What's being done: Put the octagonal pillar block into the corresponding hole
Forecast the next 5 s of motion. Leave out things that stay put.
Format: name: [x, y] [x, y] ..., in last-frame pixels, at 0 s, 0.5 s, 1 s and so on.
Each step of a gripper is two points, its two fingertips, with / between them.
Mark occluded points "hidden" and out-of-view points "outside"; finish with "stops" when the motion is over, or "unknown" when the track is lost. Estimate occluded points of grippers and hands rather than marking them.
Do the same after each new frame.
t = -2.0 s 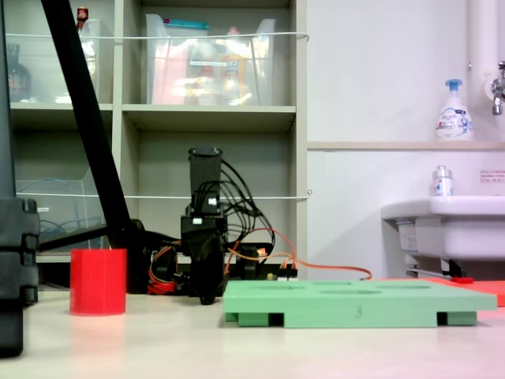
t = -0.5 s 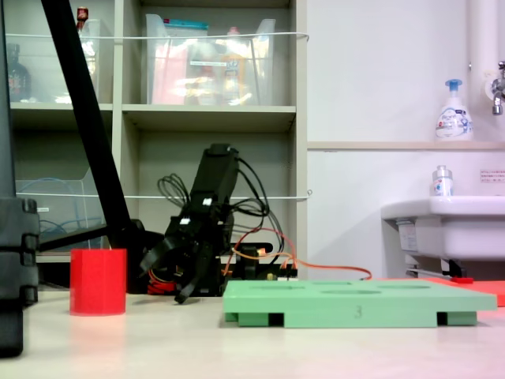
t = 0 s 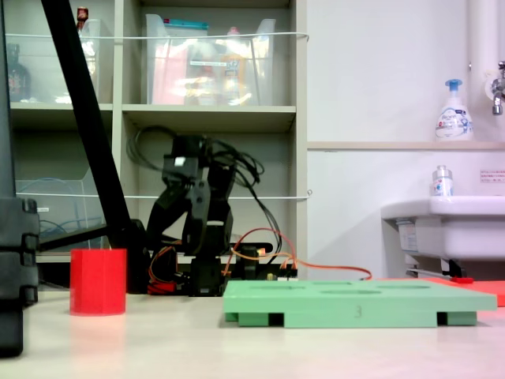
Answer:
red octagonal pillar block: [98, 282] [98, 282] [98, 282] [97, 282] [97, 282] [99, 280] [100, 275] [159, 218] [221, 203] [270, 231] [314, 241]
black robot gripper: [150, 244]/[190, 253] [110, 224]/[168, 249] [71, 205]/[146, 246] [53, 229]/[136, 269] [39, 250]/[128, 289] [61, 266]/[130, 282] [74, 257]/[136, 270] [137, 203]/[197, 211] [199, 184]/[259, 194] [246, 219]/[307, 217] [286, 237]/[349, 222]

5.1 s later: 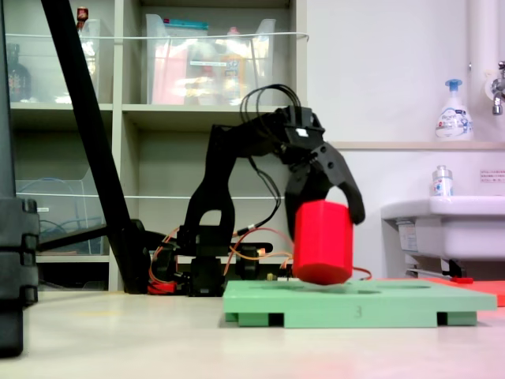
red octagonal pillar block: [323, 242] [337, 246] [342, 249] [346, 255] [349, 259] [351, 261] [350, 260] [351, 261] [351, 261] [351, 263] [352, 272]
black robot gripper: [294, 239]/[357, 222] [306, 245]/[371, 225] [310, 249]/[377, 229] [315, 256]/[382, 237] [318, 261]/[385, 243] [319, 262]/[386, 244] [316, 256]/[384, 238] [316, 258]/[384, 246] [316, 259]/[384, 252] [317, 260]/[385, 253] [317, 267]/[385, 258]

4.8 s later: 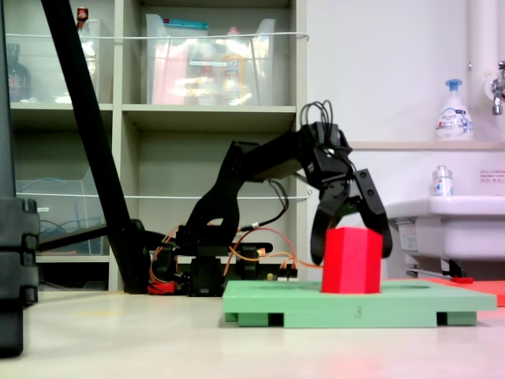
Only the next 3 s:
red octagonal pillar block: [352, 265] [351, 283] stops
black robot gripper: [317, 262]/[385, 256] [316, 273]/[386, 262] [277, 198]/[363, 207] [248, 133]/[289, 142] [218, 219]/[225, 219] [208, 302]/[211, 302] [208, 302]/[211, 302]

